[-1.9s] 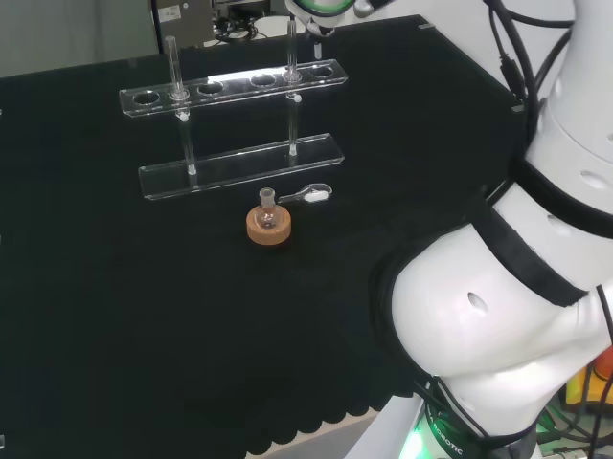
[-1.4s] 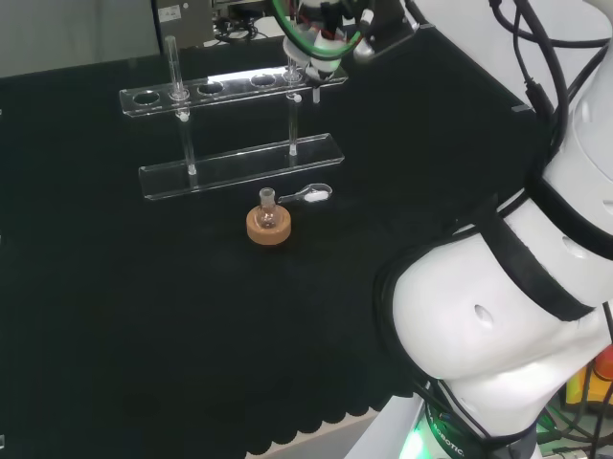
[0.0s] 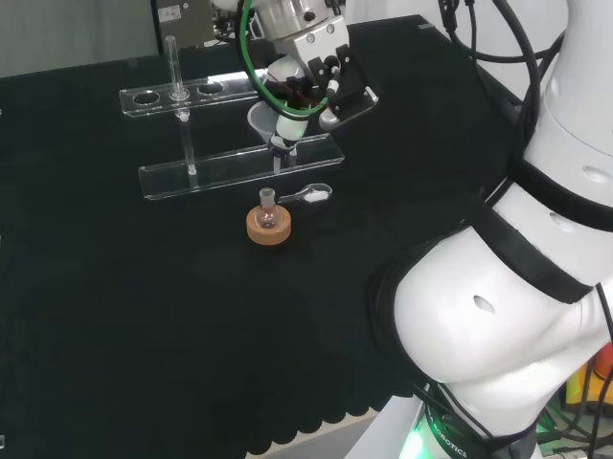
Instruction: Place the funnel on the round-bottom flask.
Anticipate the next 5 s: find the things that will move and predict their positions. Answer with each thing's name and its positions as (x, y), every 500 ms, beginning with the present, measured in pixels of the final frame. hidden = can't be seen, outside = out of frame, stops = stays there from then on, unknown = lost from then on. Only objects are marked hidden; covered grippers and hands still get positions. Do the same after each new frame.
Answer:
translucent plastic funnel: (271, 134) (262, 146) (263, 149) (263, 150) (262, 151) (262, 152) (262, 154) (262, 157) (262, 159) (261, 167) (261, 173)
robot's hand: (281, 125) (272, 138) (272, 140) (250, 149) (269, 145) (270, 143) (269, 145) (270, 148) (269, 151) (268, 158) (267, 162)

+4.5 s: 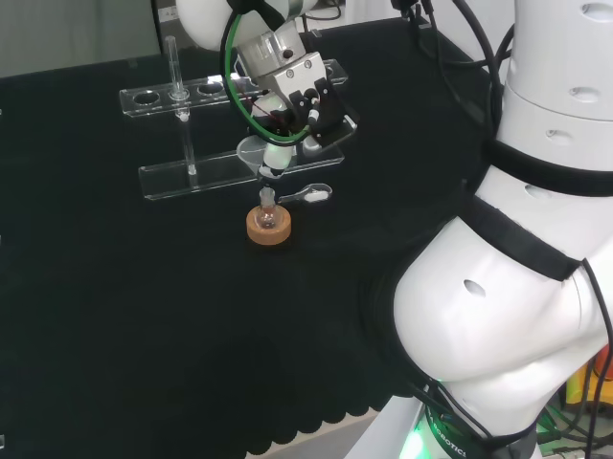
translucent plastic funnel: (261, 167) (261, 173) (260, 178) (262, 179) (264, 180) (268, 182) (269, 183) (267, 183) stops
robot's hand: (268, 158) (267, 162) (265, 169) (258, 166) (258, 167) (252, 167) (248, 169) (255, 172) (266, 175) (267, 171) (263, 168)

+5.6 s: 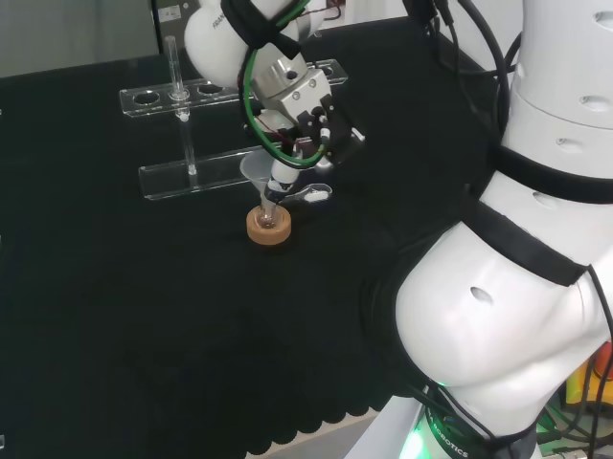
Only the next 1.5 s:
robot's hand: (258, 162) (247, 164) (250, 157) (264, 146)

